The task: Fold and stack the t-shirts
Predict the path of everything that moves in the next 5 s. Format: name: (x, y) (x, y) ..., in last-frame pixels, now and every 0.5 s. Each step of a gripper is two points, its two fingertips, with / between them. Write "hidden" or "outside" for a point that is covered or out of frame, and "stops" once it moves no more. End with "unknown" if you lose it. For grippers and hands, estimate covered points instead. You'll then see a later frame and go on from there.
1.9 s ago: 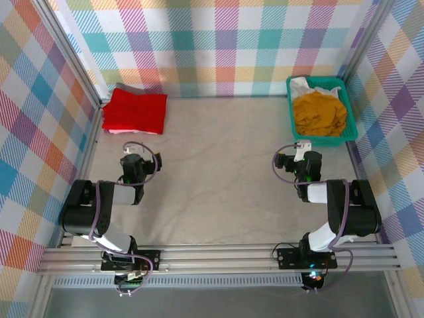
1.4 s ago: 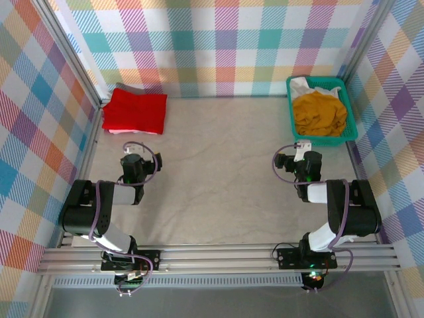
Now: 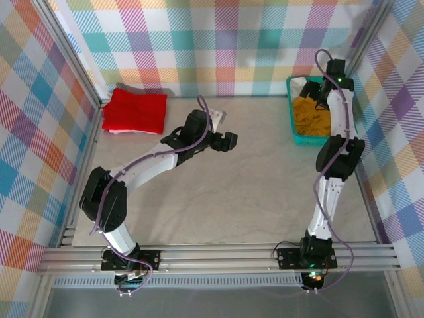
mustard yellow t-shirt: (319, 115) (320, 111) (321, 107) (309, 96) (258, 150) (238, 172) (238, 172) (238, 172) (237, 171) (240, 161) (244, 151)
robot's left gripper: (215, 130)/(234, 137) (206, 137)/(225, 144) (206, 137)/(226, 143) (200, 125)/(221, 132) (180, 137)/(196, 142) (180, 164)/(196, 168) (189, 201)/(203, 203) (194, 207)/(202, 208) (196, 192)/(196, 192) (158, 155)/(158, 155) (126, 126)/(126, 126)
robot's right gripper: (305, 95)/(324, 104) (304, 111)/(311, 115) (315, 95)/(315, 95) (295, 40)/(295, 40) (218, 73)/(228, 69) (237, 123)/(251, 125) (286, 145)/(301, 152) (299, 159)/(310, 169) (300, 164)/(300, 165) (312, 135)/(312, 135) (328, 109)/(328, 109)

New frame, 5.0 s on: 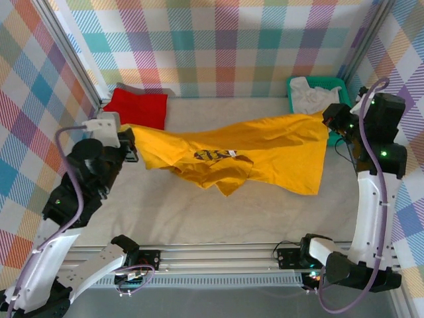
mustard yellow t-shirt: (244, 151) (220, 157) (213, 165) (218, 165) (216, 162) (216, 162) (216, 162) (214, 163) (208, 166) stops
robot's left gripper: (127, 126)/(127, 126) (61, 92)/(61, 92) (139, 68)/(140, 68) (158, 88)/(173, 89) (152, 133)/(173, 130) (165, 188)/(182, 184) (163, 201)/(169, 198) (156, 198)/(156, 198) (145, 195)/(146, 195) stops
robot's right gripper: (328, 109)/(328, 109) (338, 116)/(338, 116) (304, 107)/(304, 107) (275, 100)/(278, 109) (260, 121)/(268, 125) (268, 139)/(277, 145) (265, 128)/(272, 136) (256, 128)/(264, 135) (254, 134)/(264, 141) (253, 144)/(262, 152) (254, 140)/(261, 147)

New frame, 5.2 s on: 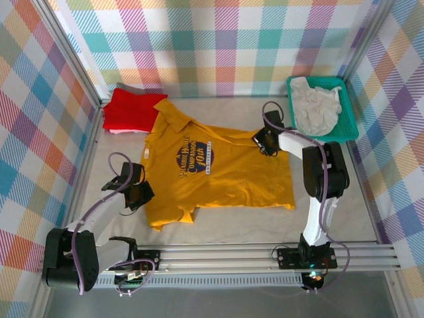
robot's left gripper: (146, 197)/(146, 197) (146, 197)/(146, 197) (146, 197)/(146, 197) (146, 197)/(146, 197) (146, 197)/(146, 197) (146, 197)/(146, 197) (146, 197)/(146, 197) (146, 197)/(146, 197) (145, 196)/(145, 196) (145, 197)/(145, 197) (145, 150)/(154, 145)
robot's right gripper: (256, 140)/(262, 148) (256, 139)/(262, 146) (259, 142)/(261, 144) (265, 137)/(265, 137) (266, 141)/(271, 146) (266, 142)/(270, 146) (269, 142)/(269, 142) (270, 117)/(270, 117) (270, 93)/(274, 97) (261, 100)/(261, 100) (247, 141)/(247, 141)

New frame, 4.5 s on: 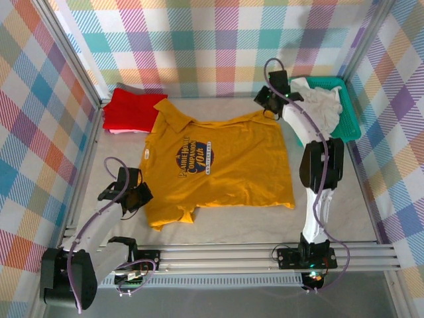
robot's left gripper: (145, 197)/(145, 197) (145, 152)/(153, 147) (174, 126)/(184, 122) (172, 126)/(182, 122) (176, 128)/(178, 127) (180, 112)/(180, 112) (194, 92)/(195, 92) (188, 83)/(206, 82) (154, 149)/(169, 144) (140, 222)/(152, 213) (154, 228)/(161, 223)
robot's right gripper: (262, 99)/(262, 99) (246, 141)/(246, 141) (244, 139)/(253, 140) (236, 156)/(245, 155) (235, 156)/(244, 155) (234, 157)/(244, 156) (232, 157)/(242, 157) (233, 156)/(242, 156) (257, 155)/(260, 156) (268, 173)/(273, 174) (266, 175)/(272, 177)

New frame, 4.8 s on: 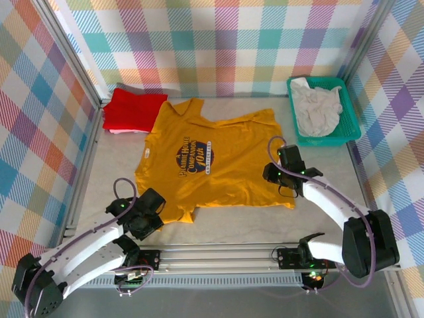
robot's left gripper: (148, 232)/(157, 225) (157, 228)/(163, 223) (153, 234)/(160, 229) (155, 230)/(162, 226) (157, 225)/(157, 225) (153, 210)/(153, 209) (152, 205)/(152, 205) (148, 213)/(148, 213) (142, 202)/(142, 202) (136, 202)/(136, 202) (139, 187)/(139, 187)
robot's right gripper: (266, 172)/(272, 174) (266, 174)/(272, 176) (265, 173)/(271, 175) (264, 174)/(271, 176) (268, 177)/(276, 179) (291, 188)/(298, 195) (288, 194)/(296, 203) (286, 202)/(293, 212) (291, 200)/(291, 200) (293, 200)/(293, 200) (295, 191)/(295, 191)

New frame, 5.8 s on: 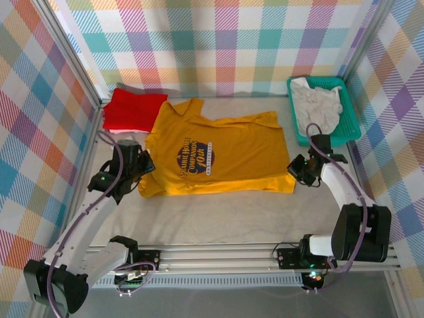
robot's left gripper: (146, 159)/(146, 159) (150, 150)/(150, 150) (159, 136)/(159, 136) (165, 127)/(165, 127) (166, 128)/(169, 128) (155, 128)/(168, 125) (166, 165)/(177, 161) (173, 170)/(180, 167) (178, 165)/(178, 165) (186, 144)/(186, 144) (201, 129)/(208, 128)
robot's right gripper: (291, 173)/(291, 173) (289, 168)/(289, 168) (287, 167)/(288, 167) (287, 161)/(288, 162) (285, 160)/(288, 163) (280, 146)/(287, 150) (249, 154)/(255, 155) (236, 163)/(243, 161) stops

